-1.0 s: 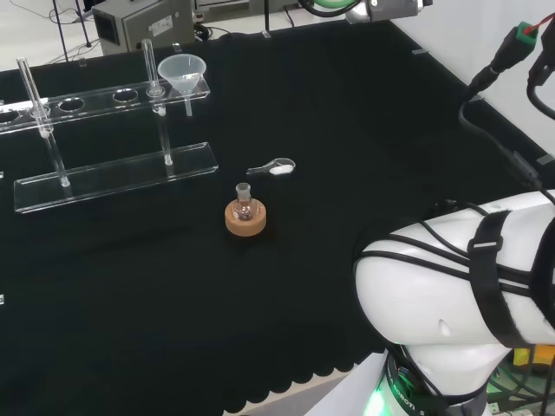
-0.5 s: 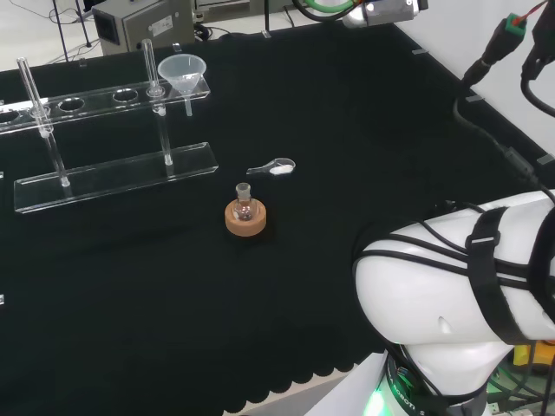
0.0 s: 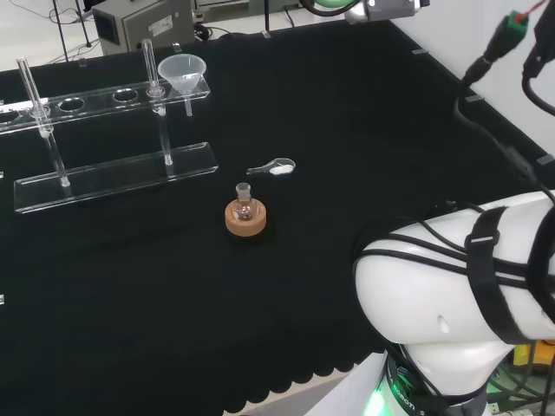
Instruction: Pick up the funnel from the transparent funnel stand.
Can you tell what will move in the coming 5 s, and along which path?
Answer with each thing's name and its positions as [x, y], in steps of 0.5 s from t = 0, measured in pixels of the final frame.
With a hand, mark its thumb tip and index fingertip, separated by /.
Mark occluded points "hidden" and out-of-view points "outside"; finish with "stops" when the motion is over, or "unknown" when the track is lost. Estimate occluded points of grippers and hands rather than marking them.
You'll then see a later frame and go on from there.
robot hand: outside outside outside outside [200, 36]/[206, 10] [186, 54]/[190, 23] [172, 71]/[175, 36] [168, 82]/[168, 44] [168, 87]/[165, 48] [173, 89]/[167, 50] [179, 89]/[171, 52]

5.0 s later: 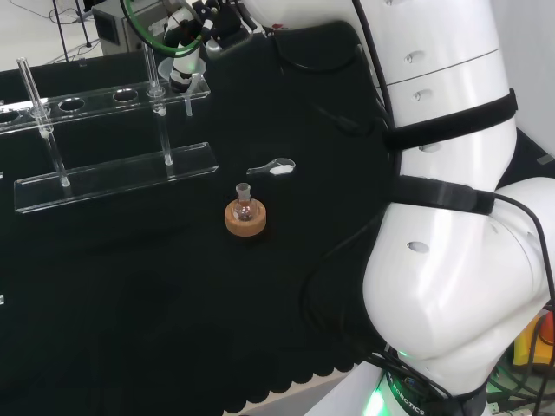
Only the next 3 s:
translucent plastic funnel: [183, 76] [183, 76] [183, 78] [183, 78] [183, 76] [185, 71] [176, 29]
robot hand: [179, 89]/[171, 52] [179, 89]/[173, 55] [181, 92]/[175, 61] [186, 94]/[179, 67] [187, 92]/[179, 66] [190, 92]/[182, 63] [180, 48]/[173, 22]

